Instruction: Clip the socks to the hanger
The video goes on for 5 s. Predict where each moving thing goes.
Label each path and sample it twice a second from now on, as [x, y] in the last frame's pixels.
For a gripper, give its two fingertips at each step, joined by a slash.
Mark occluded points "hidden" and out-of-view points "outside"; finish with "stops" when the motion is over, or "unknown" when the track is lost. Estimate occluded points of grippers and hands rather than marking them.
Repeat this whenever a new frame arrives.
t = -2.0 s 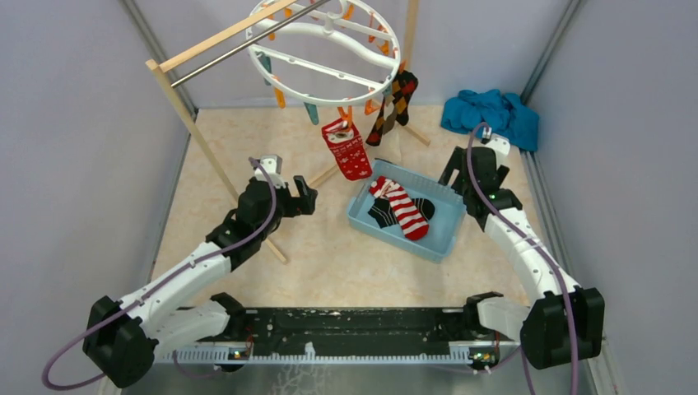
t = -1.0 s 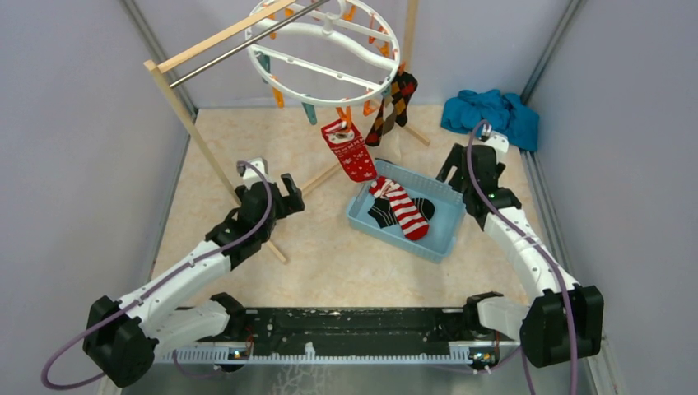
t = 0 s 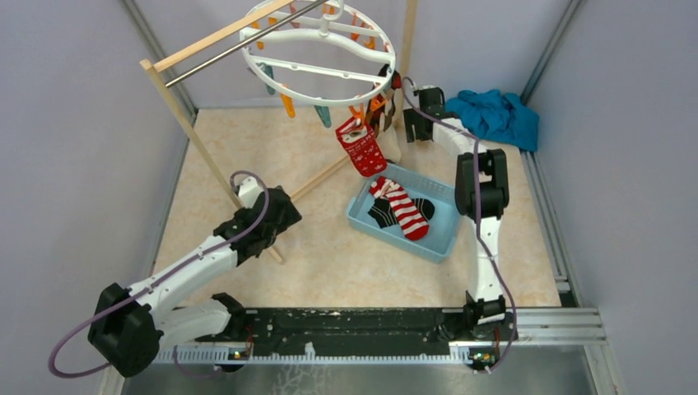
white round clip hanger: [317, 53] [312, 56] [317, 58] [328, 58] [329, 51] [329, 48] stops
wooden rack with metal rail: [284, 127] [278, 129] [280, 129] [290, 125] [293, 116] [295, 112] stops
red Christmas sock: [361, 146] [360, 151] [361, 157] [363, 160] [351, 153] [338, 152] [338, 154] [342, 152] [343, 154] [344, 151] [338, 153]
dark argyle sock: [384, 101] [380, 101] [388, 104] [398, 109] [395, 111] [398, 115] [395, 117] [396, 114] [396, 112] [404, 106] [401, 114]
beige and brown sock: [387, 128] [385, 124] [388, 123] [393, 125] [391, 128] [388, 134] [386, 137] [386, 133] [391, 133] [392, 137] [388, 145]
light blue plastic basket: [408, 211] [408, 211] [408, 211] [408, 211] [408, 211] [409, 211] [409, 213] [409, 212] [412, 206] [413, 198] [445, 197]
red and white striped sock: [401, 208] [401, 208] [401, 208] [401, 208] [401, 208] [401, 209] [401, 210] [402, 210] [404, 204] [404, 196] [436, 196]
black sock with white stripes: [400, 212] [400, 212] [400, 212] [400, 212] [400, 212] [401, 212] [401, 214] [402, 213] [404, 207] [402, 202] [433, 202]
robot's left gripper: [268, 225]/[294, 209] [269, 233]/[293, 216] [259, 237]/[284, 221] [254, 228]/[279, 214] [254, 204]/[276, 188] [257, 195]/[279, 178] [267, 172]/[291, 155] [281, 191]/[307, 178] [277, 192]/[304, 180] [287, 199]/[313, 189] [290, 196]/[314, 185]
robot's right gripper: [413, 138]/[434, 134] [416, 140]/[421, 139] [421, 148]/[426, 148] [431, 157]/[436, 157] [432, 164]/[437, 164] [429, 174]/[439, 175] [436, 152]/[461, 155] [402, 179]/[428, 173] [423, 180]/[442, 177] [449, 199]/[452, 199] [488, 203]/[490, 204]

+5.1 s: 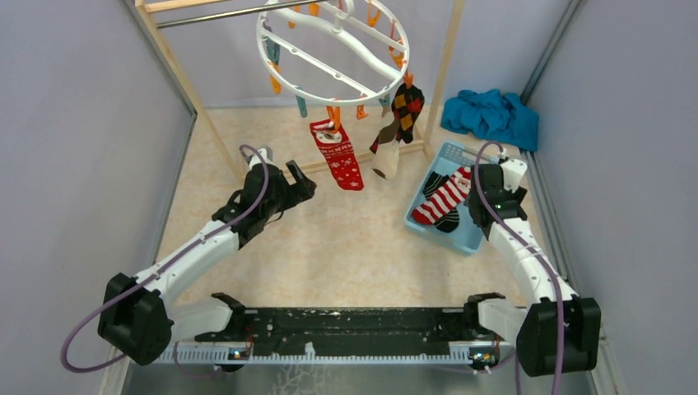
white round clip hanger: [333, 45] [335, 45] [337, 44] [339, 43] [339, 43] [343, 39] [342, 39] [346, 39] [354, 41] [348, 39] [342, 45]
red Christmas sock: [337, 154] [338, 148] [324, 151] [322, 144] [312, 145] [310, 133] [297, 118] [292, 105] [299, 108] [291, 105] [292, 94]
dark argyle sock: [400, 116] [399, 119] [393, 128] [401, 130] [391, 131] [393, 135] [381, 139] [356, 151] [341, 161] [352, 150] [335, 150]
beige and brown sock: [387, 147] [379, 152] [377, 157] [371, 153] [361, 158] [361, 151] [346, 152] [322, 140] [315, 136] [317, 146] [307, 137]
light blue plastic basket: [454, 196] [462, 200] [470, 201] [488, 207] stops
red and white striped sock: [445, 196] [450, 200] [458, 201] [476, 208] stops
black sock with white stripes: [441, 202] [447, 205] [454, 208] [472, 215] stops
robot's left gripper: [289, 195]/[314, 184] [286, 194]/[312, 183] [280, 193]/[306, 182] [283, 191]/[310, 182] [277, 170]/[305, 168] [342, 144]/[365, 161] [368, 131]/[396, 146] [302, 110]/[338, 117] [251, 117]/[288, 115] [385, 144]/[416, 162] [317, 112]/[353, 115]
robot's right gripper: [482, 200]/[505, 211] [439, 169]/[454, 172] [427, 181]/[428, 181] [415, 165]/[439, 168] [369, 156]/[393, 151] [434, 114]/[455, 116] [430, 109]/[450, 112] [419, 96]/[438, 98] [428, 95]/[447, 98] [420, 98]/[438, 101] [430, 92]/[447, 95]

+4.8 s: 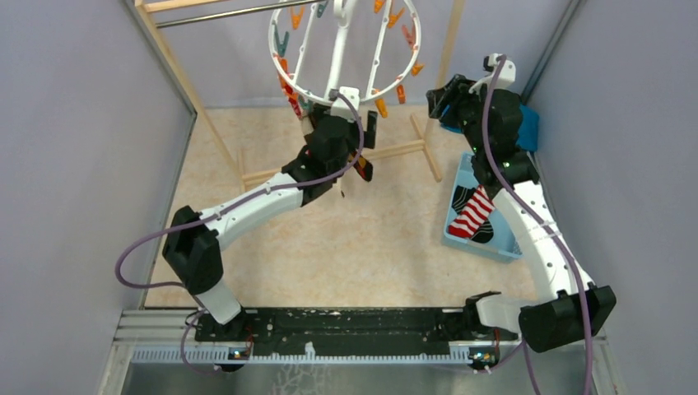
white round clip hanger: [345, 39] [337, 56] [347, 57] [341, 60] stops
red Christmas sock: [293, 101] [289, 79] [341, 74] [334, 73] [339, 83] [331, 71] [323, 74] [330, 79] stops
dark argyle sock: [354, 151] [297, 149] [295, 129] [287, 126] [291, 140] [294, 126] [283, 121] [290, 126] [287, 126] stops
beige and brown sock: [323, 151] [275, 109] [305, 82] [302, 79] [299, 85] [304, 77] [294, 81] stops
robot's left gripper: [339, 116]/[373, 122] [248, 109]/[286, 101] [241, 113]/[277, 105] [286, 123]/[315, 133] [316, 119]/[341, 139] [332, 127]/[354, 154] [334, 118]/[360, 142] [328, 113]/[357, 137] [325, 112]/[355, 134] [323, 113]/[353, 136] [318, 112]/[349, 136]
robot's right gripper: [430, 91]/[448, 95] [418, 96]/[435, 99] [412, 95]/[429, 97] [391, 89]/[408, 90] [384, 87]/[400, 87] [376, 86]/[393, 84] [379, 87]/[396, 85] [381, 112]/[398, 107] [363, 117]/[380, 111] [350, 128]/[366, 117] [355, 127]/[366, 113]

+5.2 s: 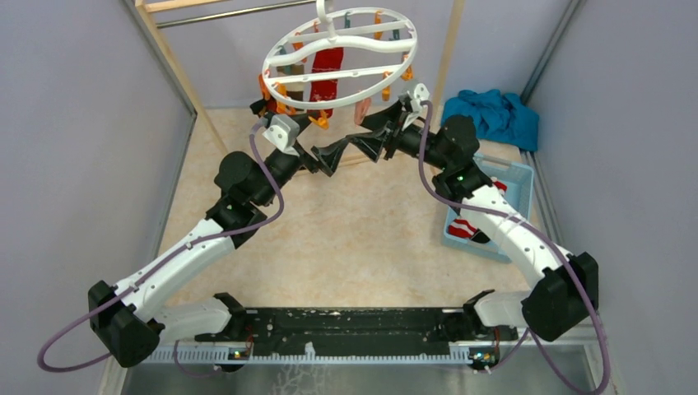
white round clip hanger: [339, 60] [339, 61] [337, 63] [344, 63] [335, 63] [328, 62] [328, 61] [311, 63] [301, 63] stops
red Christmas sock: [326, 80] [328, 80] [327, 81] [345, 81] [333, 79] [323, 74] [332, 79] [300, 80] [282, 81] stops
dark argyle sock: [281, 127] [284, 126] [279, 123] [295, 132] [281, 125] [269, 118] [290, 128] [260, 130] [252, 137] [257, 143] [258, 143]
beige and brown sock: [292, 80] [294, 81] [292, 82] [311, 83] [300, 80] [291, 77] [292, 83] [265, 93] [253, 98] stops
robot's left gripper: [318, 113]/[349, 136] [318, 113]/[349, 136] [318, 114]/[349, 137] [321, 115]/[351, 140] [323, 114]/[352, 136] [314, 107]/[345, 121] [334, 104]/[340, 107] [336, 100]/[341, 103] stops
robot's right gripper: [347, 134]/[356, 120] [351, 134]/[355, 119] [350, 120]/[351, 115] [352, 121]/[352, 119] [339, 124]/[340, 122] [339, 123]/[341, 122] [340, 124]/[341, 123] [342, 125]/[344, 122] [345, 120]/[360, 99] [339, 112]/[350, 90] [354, 108]/[356, 87]

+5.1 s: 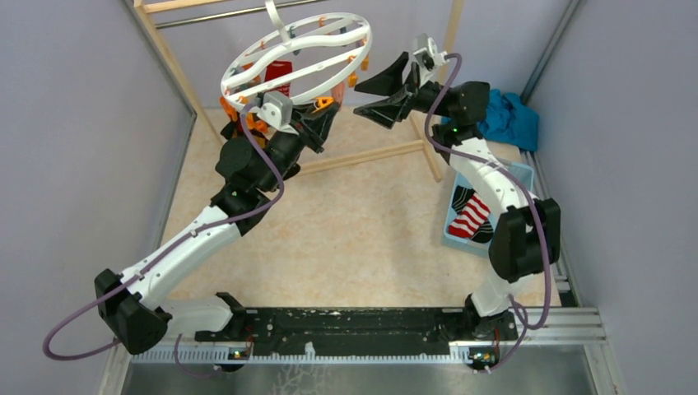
red Christmas sock: [277, 84] [280, 84] [283, 84] [279, 84] [278, 85] [278, 86] [286, 85] [276, 83] [261, 81] [280, 86] [269, 87]
dark argyle sock: [258, 143] [260, 145] [261, 146] [251, 145] [251, 146] [253, 147] [260, 147] [244, 135] [229, 125] [243, 135] [239, 139]
beige and brown sock: [250, 99] [251, 99] [252, 99] hidden hidden hidden hidden hidden [236, 87] [245, 91] [244, 96]
robot's left gripper: [331, 99]/[336, 102] [331, 100]/[336, 103] [332, 101]/[337, 104] [330, 100]/[335, 103] [329, 100]/[334, 103] [330, 101]/[335, 104] [330, 101]/[335, 104] [327, 99]/[332, 102] [318, 100]/[345, 117] [288, 111]/[323, 126] [312, 113]/[342, 135]
robot's right gripper: [353, 109]/[354, 88] [350, 117]/[345, 97] [339, 117]/[333, 98] [335, 107]/[332, 97] [335, 108]/[332, 97] [334, 109]/[326, 92] [332, 111]/[322, 89] [326, 103]/[326, 102] [328, 107]/[328, 106] [333, 103]/[333, 102] [341, 107]/[341, 106]

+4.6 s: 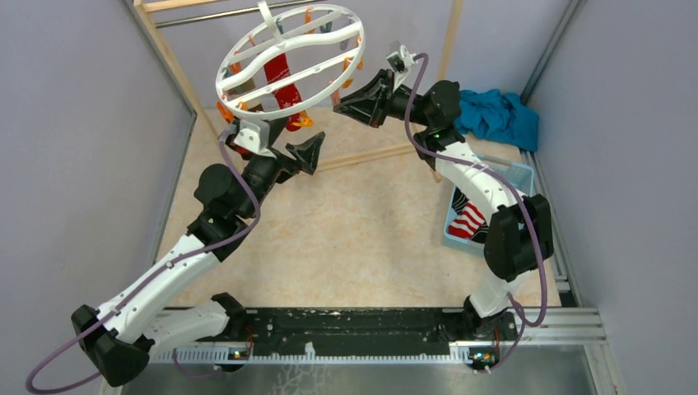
white round clip hanger: [290, 62] [297, 65] [296, 65] [295, 66] [291, 68] [286, 71] [287, 70] [288, 70] [282, 72] stops
red Christmas sock: [284, 87] [269, 87] [274, 82] [280, 78] [273, 85] [259, 95] [261, 94] [263, 93] [257, 97] [252, 98] [251, 98]
dark argyle sock: [245, 136] [239, 139] [237, 130] [235, 121] [237, 131] [240, 146] [240, 148] [244, 151] [253, 159] [243, 152] [239, 149]
robot's left gripper: [289, 117]/[323, 132] [313, 111]/[343, 134] [303, 92]/[334, 116] [310, 88]/[341, 111] [318, 84]/[347, 109] [331, 87]/[338, 94] [326, 83]/[347, 103] [333, 96]/[337, 100] [333, 102]/[338, 106] [333, 103]/[337, 106] [318, 112]/[344, 134]
robot's right gripper: [333, 105]/[333, 104] [342, 104]/[342, 102] [344, 107]/[343, 106] [346, 118]/[345, 116] [343, 123]/[342, 122] [343, 128]/[343, 127] [343, 128]/[343, 128] [345, 129]/[341, 122] [344, 106]/[339, 91] [333, 104]/[327, 89] [338, 107]/[335, 95]

